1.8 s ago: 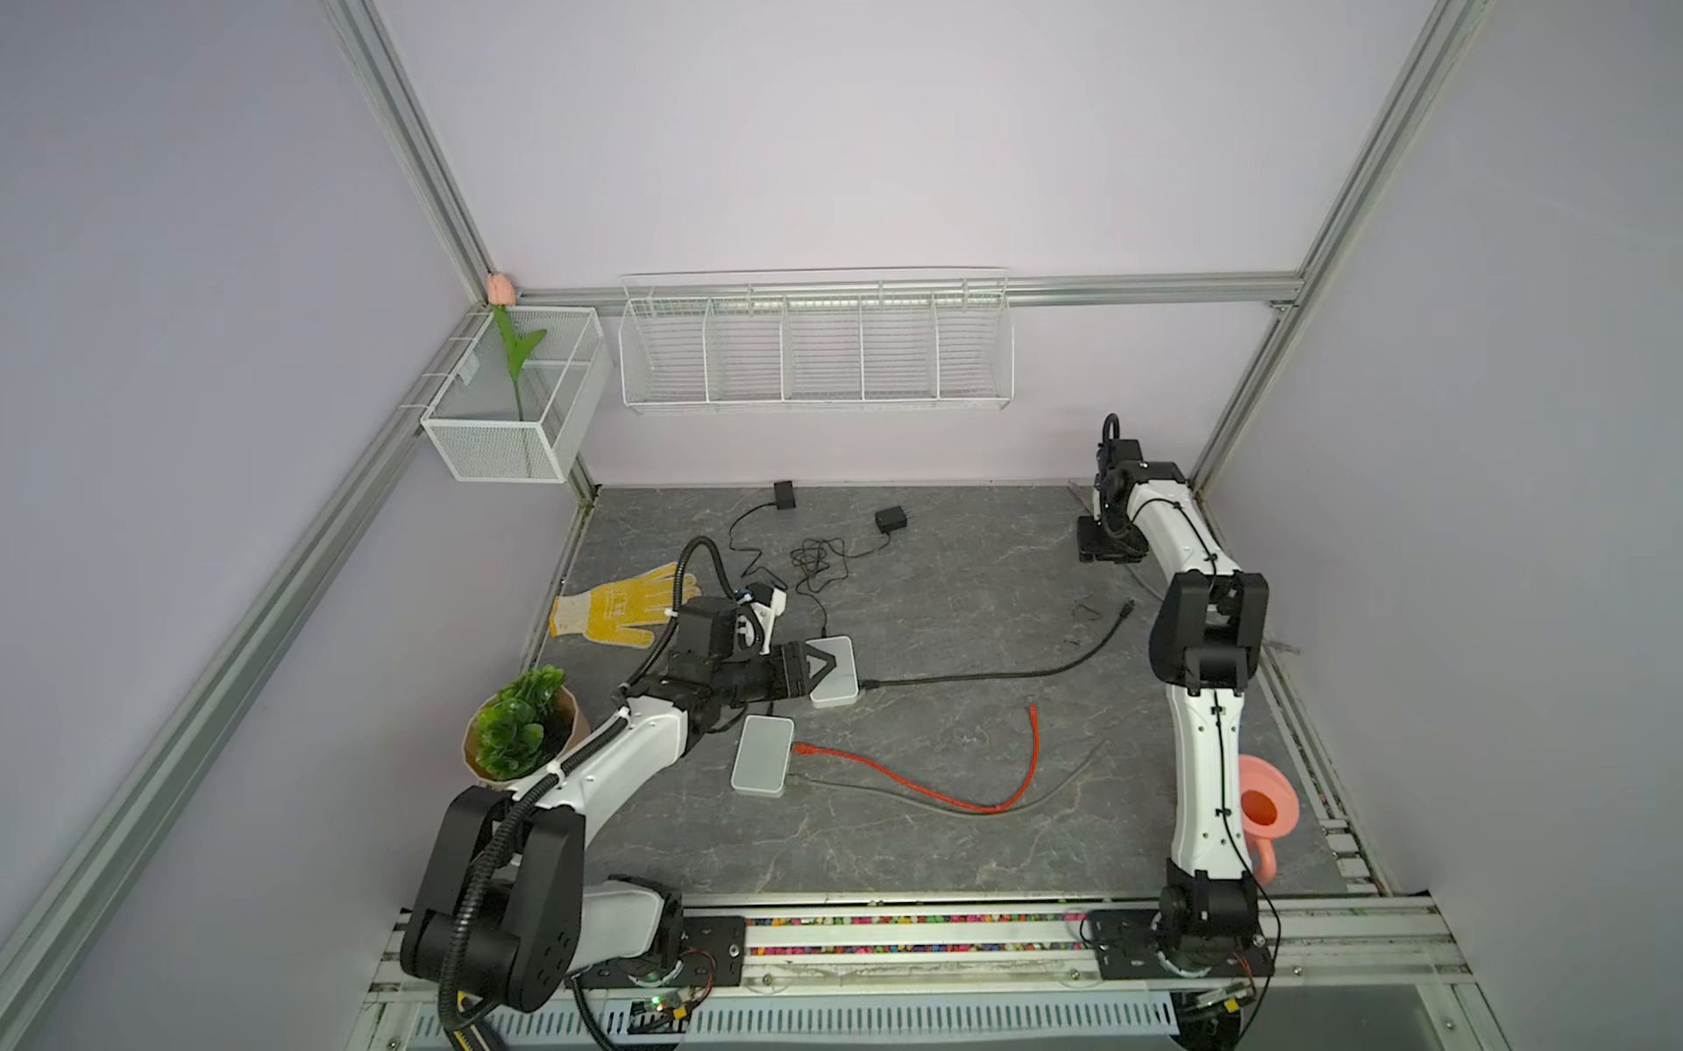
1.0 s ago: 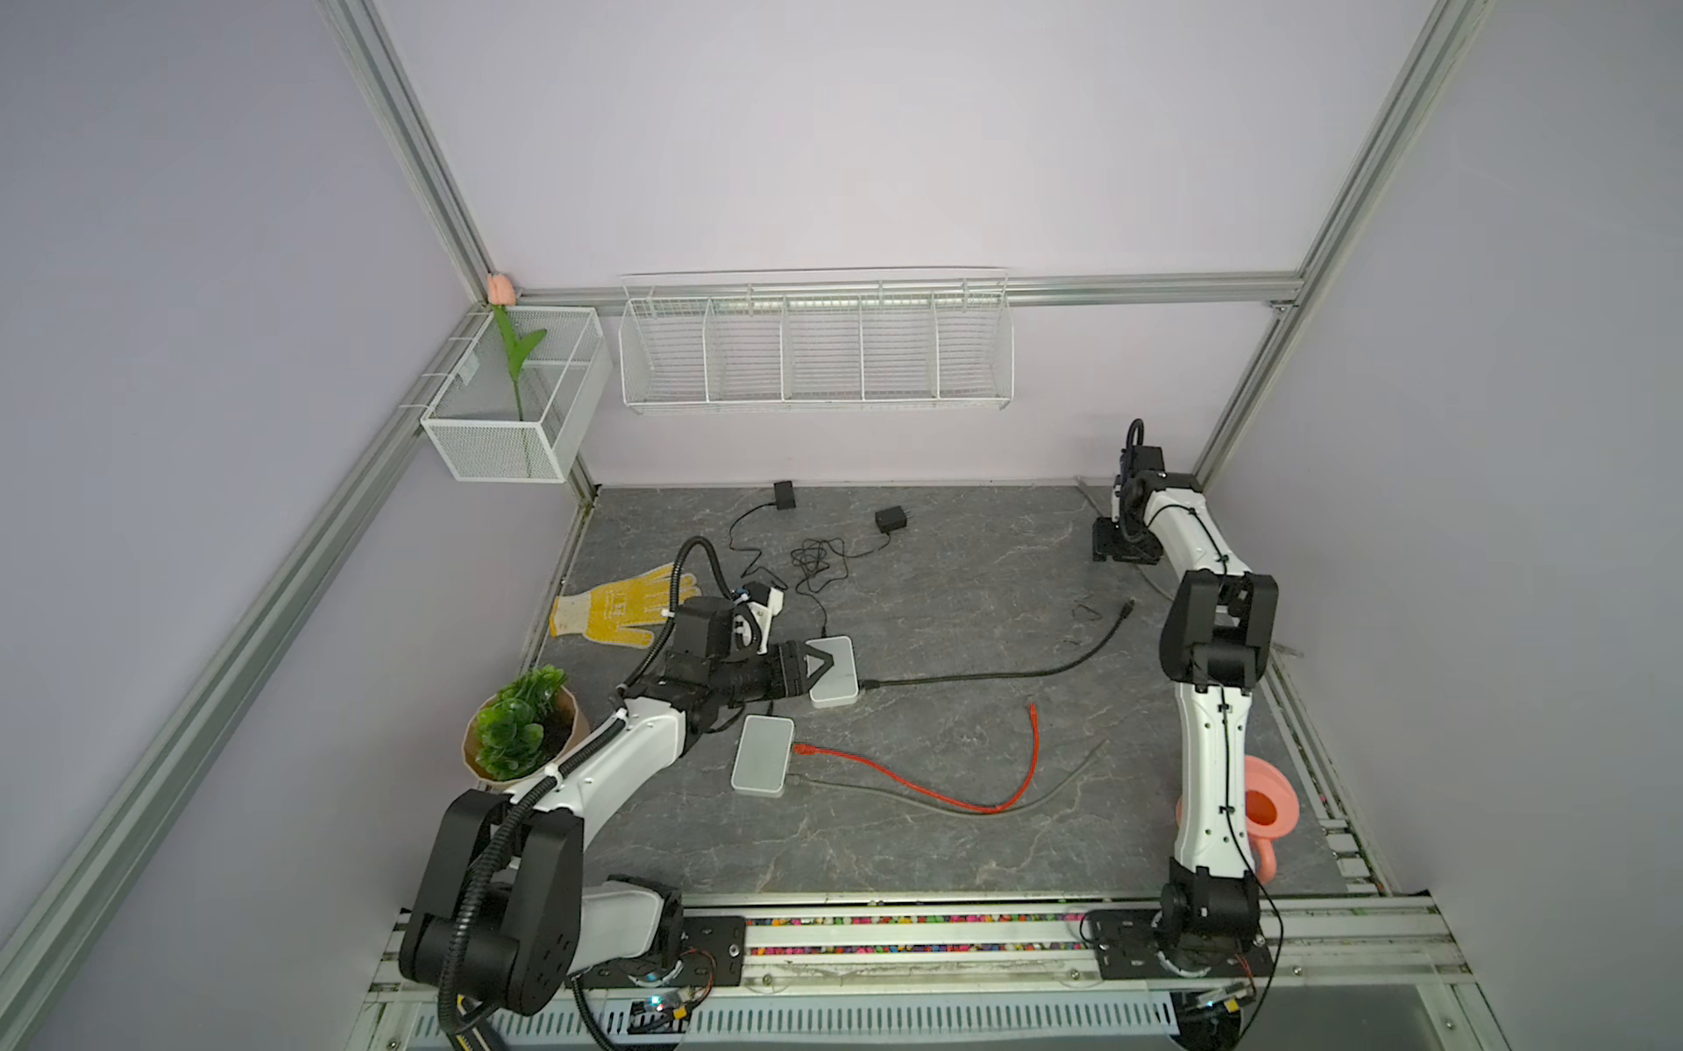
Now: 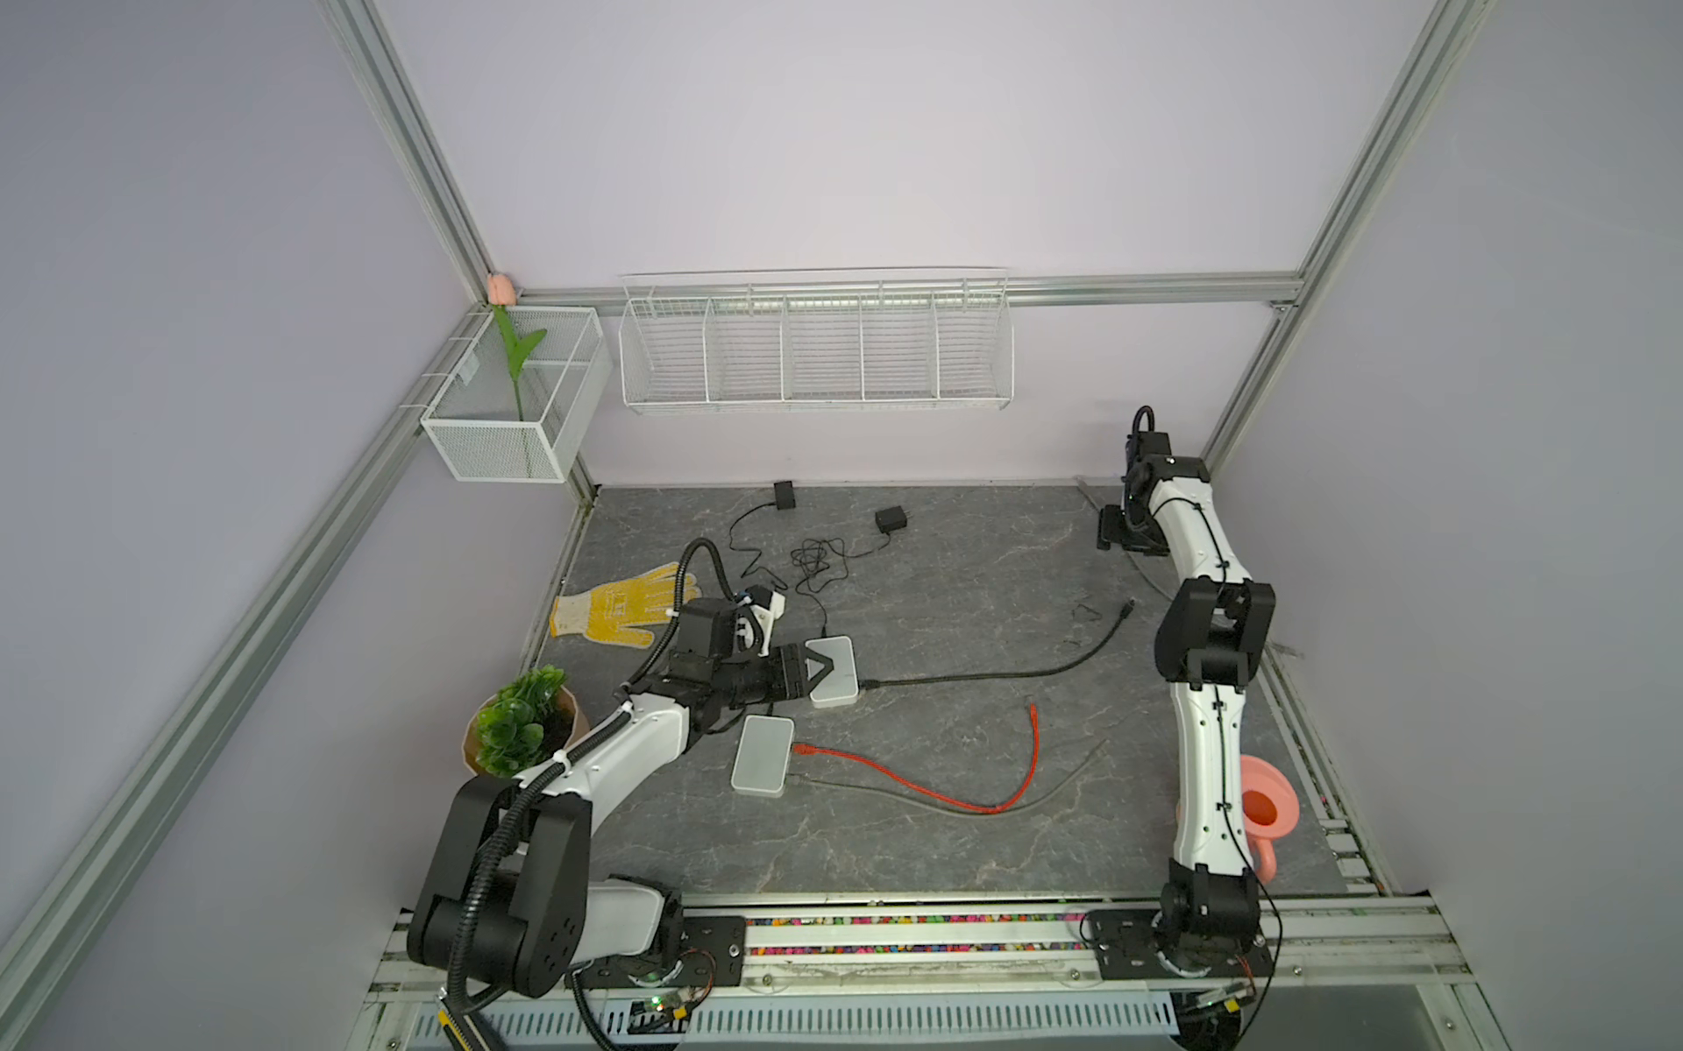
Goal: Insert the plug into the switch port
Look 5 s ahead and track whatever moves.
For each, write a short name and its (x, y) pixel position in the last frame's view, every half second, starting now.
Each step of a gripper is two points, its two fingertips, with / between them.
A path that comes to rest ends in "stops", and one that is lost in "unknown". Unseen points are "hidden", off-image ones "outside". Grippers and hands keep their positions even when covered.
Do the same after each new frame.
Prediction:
grey network cable with plug: (1149, 573) (1149, 573) (1149, 573) (1149, 573) (1149, 573) (1149, 573) (1149, 573) (1101, 577) (1060, 598) stops
right gripper: (1099, 525)/(1104, 547) (1126, 536)/(1135, 555) (1154, 546)/(1165, 563) (1164, 547)/(1179, 566) (1150, 535)/(1168, 562) (1135, 523)/(1157, 558) (1128, 529)/(1148, 559) (1081, 543)/(1094, 562) (1017, 550)/(1025, 562) (977, 563)/(983, 573) (954, 582)/(962, 590)

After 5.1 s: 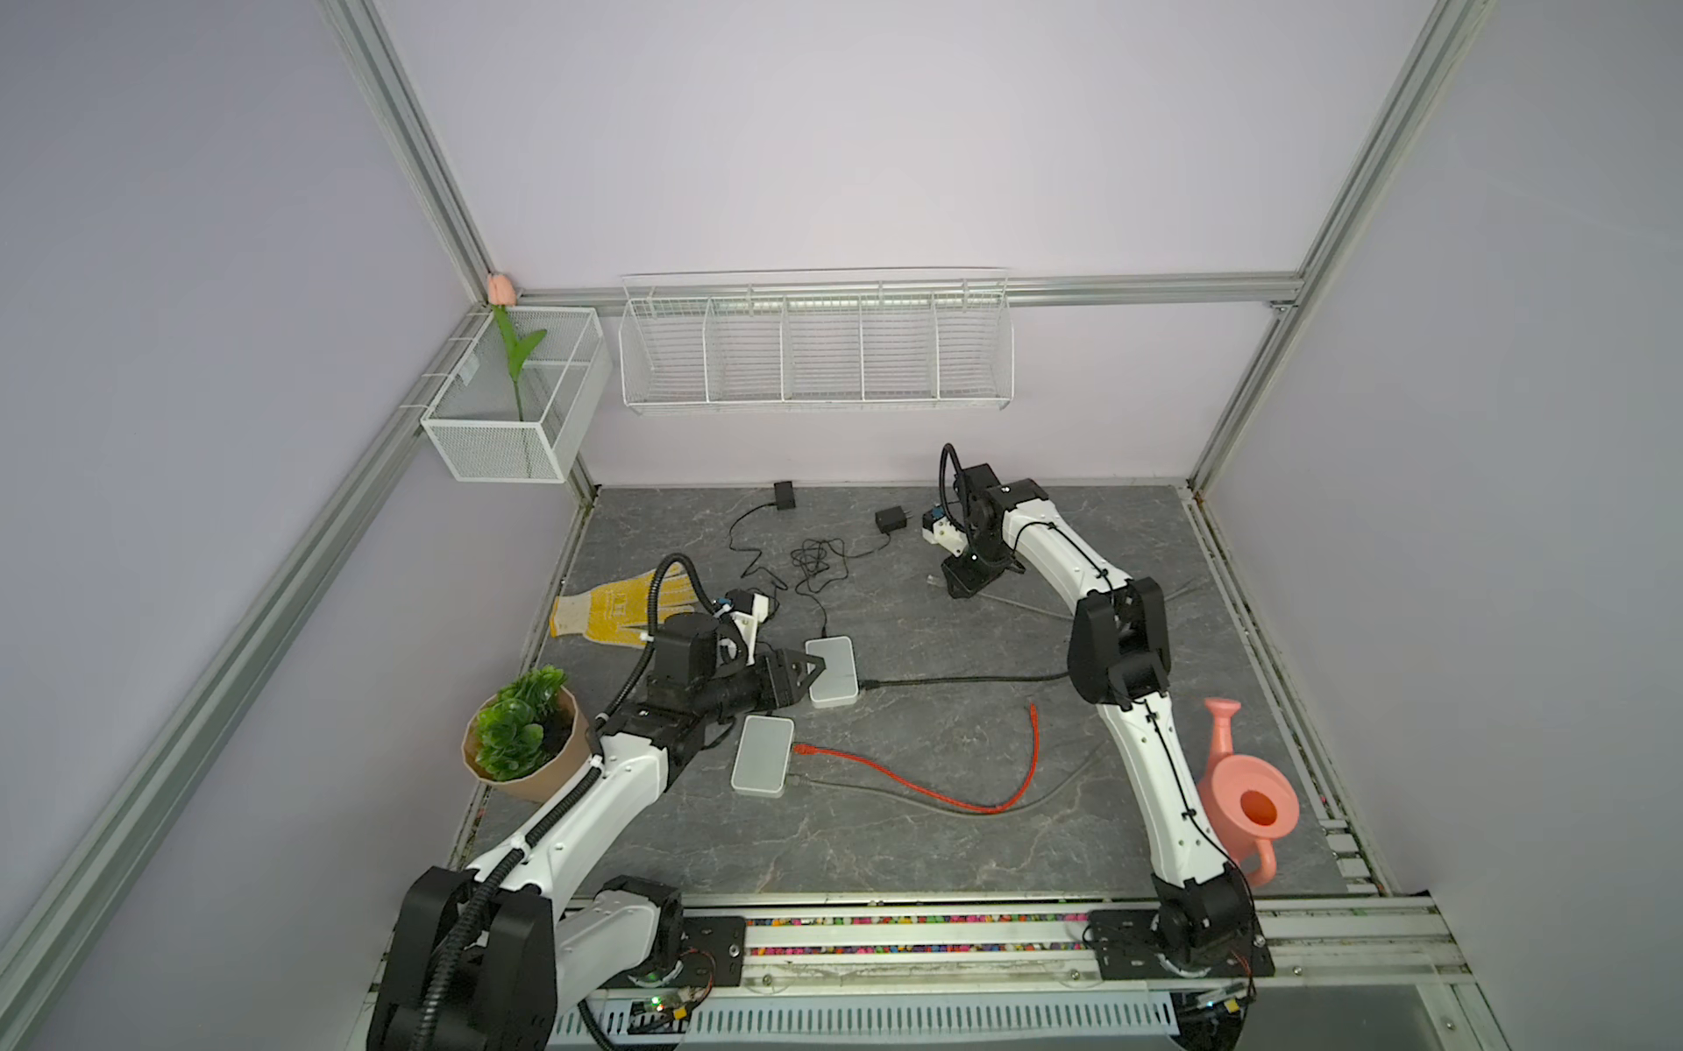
grey network cable with plug: (1060, 610) (1032, 638) (1012, 658) (1007, 669) (1006, 673) (1005, 671) (1008, 663) (999, 683) stops
left gripper: (826, 660)/(807, 691) (826, 637)/(805, 670) (837, 615)/(814, 651) (839, 612)/(817, 648) (824, 625)/(804, 661) (810, 635)/(791, 670) (823, 617)/(799, 657) (857, 599)/(826, 641) (865, 607)/(834, 649) (863, 607)/(836, 646) (876, 611)/(847, 653)
right gripper: (949, 586)/(957, 594) (923, 593)/(931, 601) (917, 606)/(925, 614) (916, 609)/(924, 617) (893, 626)/(901, 634) (872, 642)/(879, 650) (891, 594)/(897, 602) (894, 610)/(899, 617) (886, 617)/(891, 625) (923, 660)/(928, 667) (923, 660)/(928, 667)

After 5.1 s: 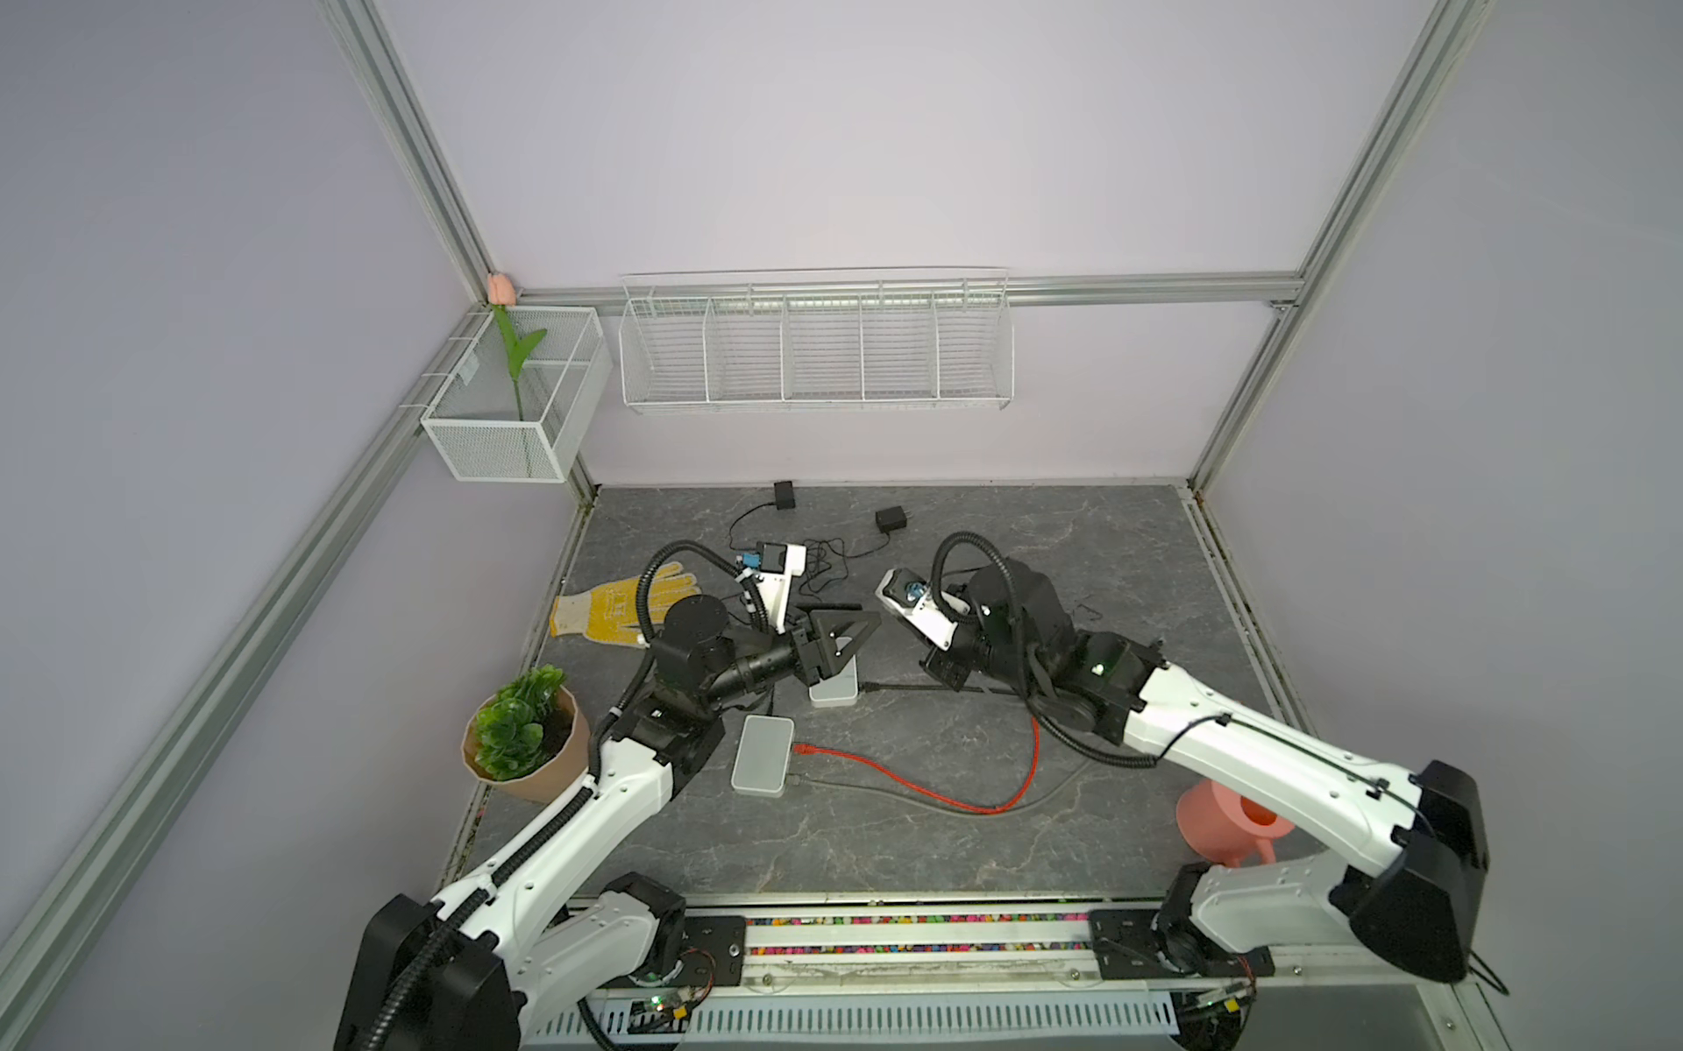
left gripper: (878, 612)/(849, 654) (868, 623)/(841, 670) (869, 624)/(843, 667) (876, 617)/(852, 652) (868, 625)/(855, 641) (863, 615)/(857, 623) (857, 614)/(852, 622) (852, 613)/(846, 621) (852, 615)/(847, 623) (805, 610)/(797, 638) (828, 623)/(820, 646)
right gripper: (923, 660)/(928, 667) (896, 612)/(901, 620) (883, 625)/(888, 632) (878, 636)/(884, 641) (878, 636)/(886, 644) (907, 654)/(923, 670) (893, 644)/(908, 661) (879, 635)/(892, 652) (878, 635)/(890, 650) (891, 623)/(899, 631) (894, 660)/(902, 667)

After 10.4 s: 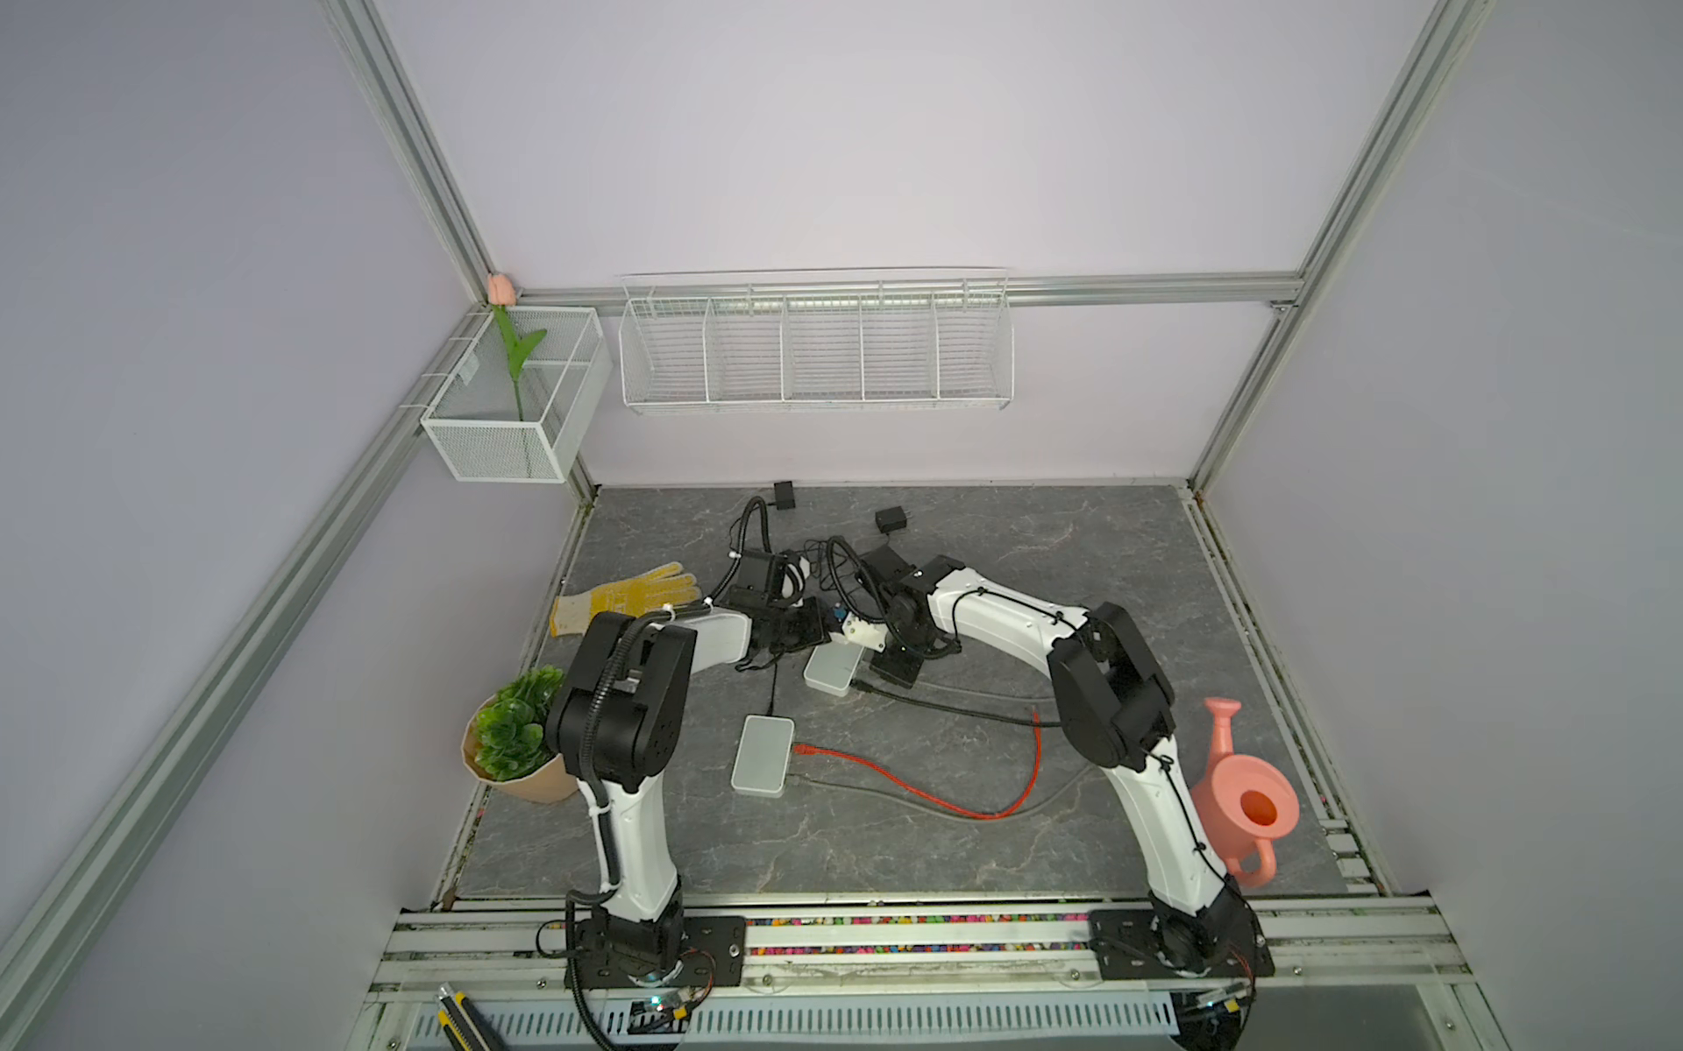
black network cable: (1005, 717) (1005, 720) (1004, 723) (994, 733) (994, 733) (994, 733) (999, 724) (1017, 684) stops
right gripper: (870, 667)/(878, 675) (873, 664)/(881, 671) (875, 660)/(883, 667) (870, 659)/(878, 667) (867, 656)/(875, 664) (865, 652)/(873, 660) (861, 647)/(868, 655) stops

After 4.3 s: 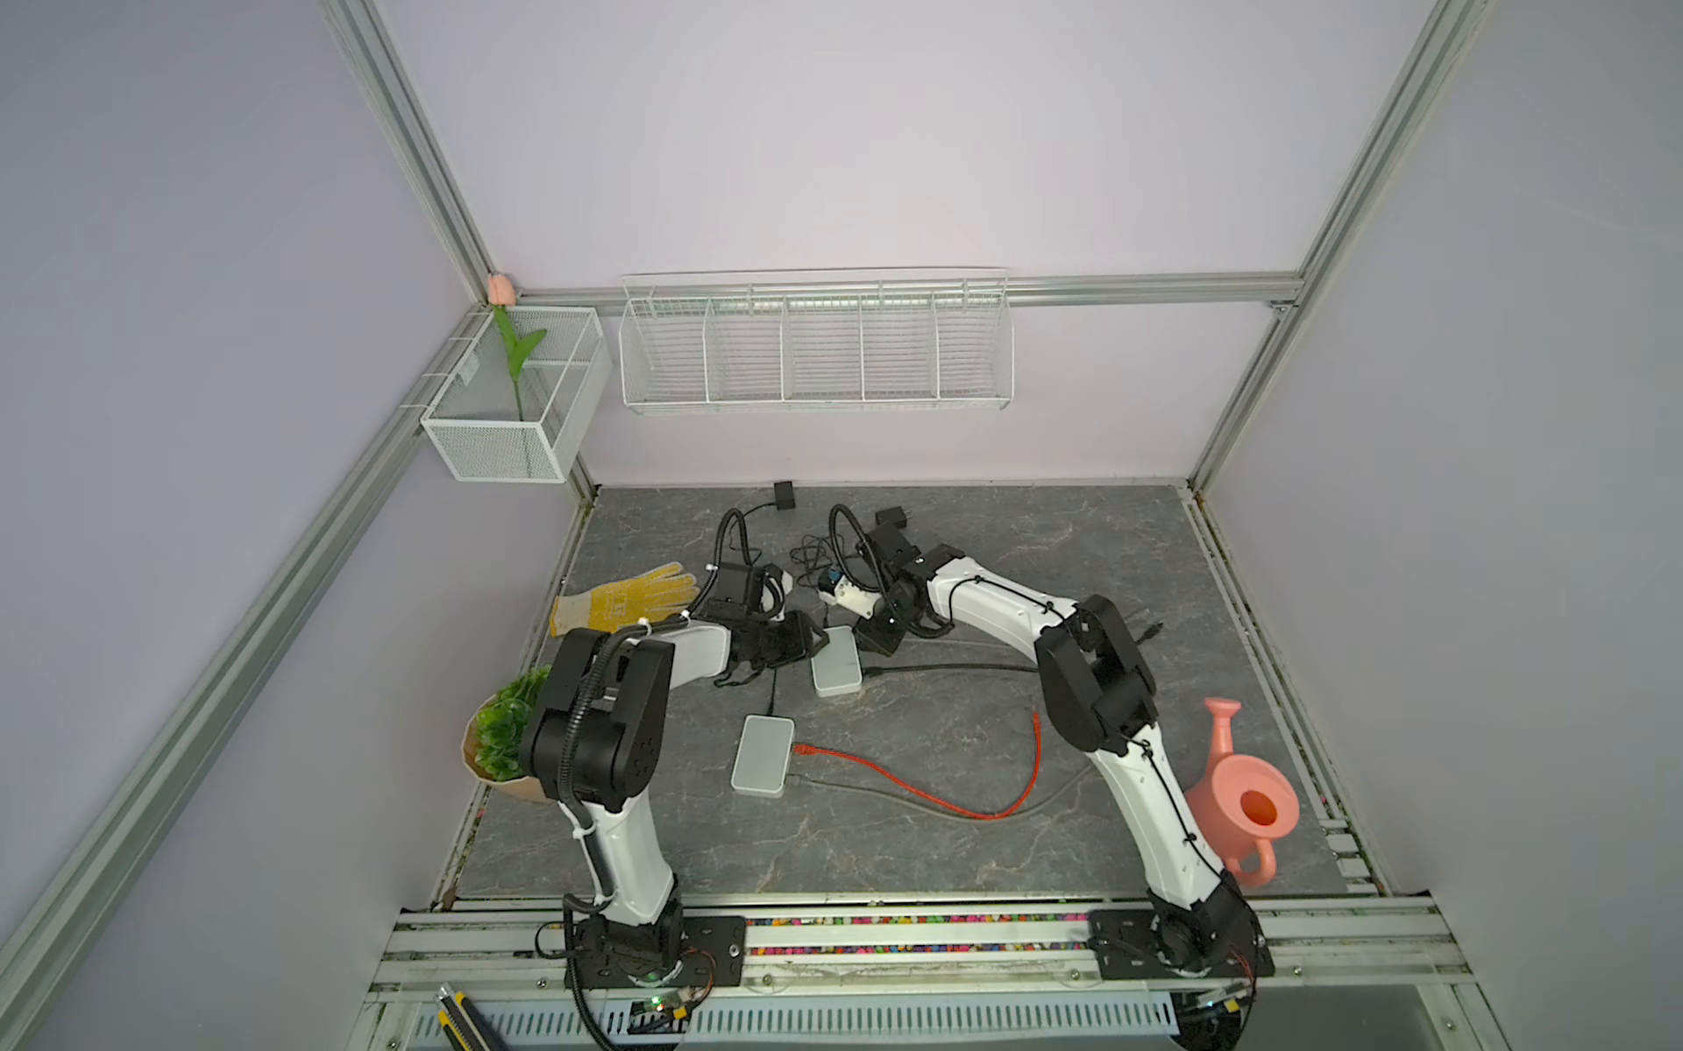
left gripper: (828, 633)/(815, 657) (831, 631)/(817, 653) (834, 629)/(819, 649) (837, 623)/(822, 642) (837, 616)/(821, 636) (834, 615)/(818, 636) (806, 608)/(793, 631) (770, 599)/(763, 624) (743, 603)/(741, 632) (727, 624)/(732, 661) (713, 643)/(723, 677)
right gripper: (857, 633)/(865, 644) (862, 636)/(869, 647) (867, 639)/(873, 650) (869, 642)/(876, 653) (868, 642)/(876, 652) (866, 641)/(874, 652) (898, 628)/(914, 651) (938, 612)/(966, 650) (993, 622)/(1021, 668) (1069, 671)/(1080, 716) (1105, 695)/(1109, 741)

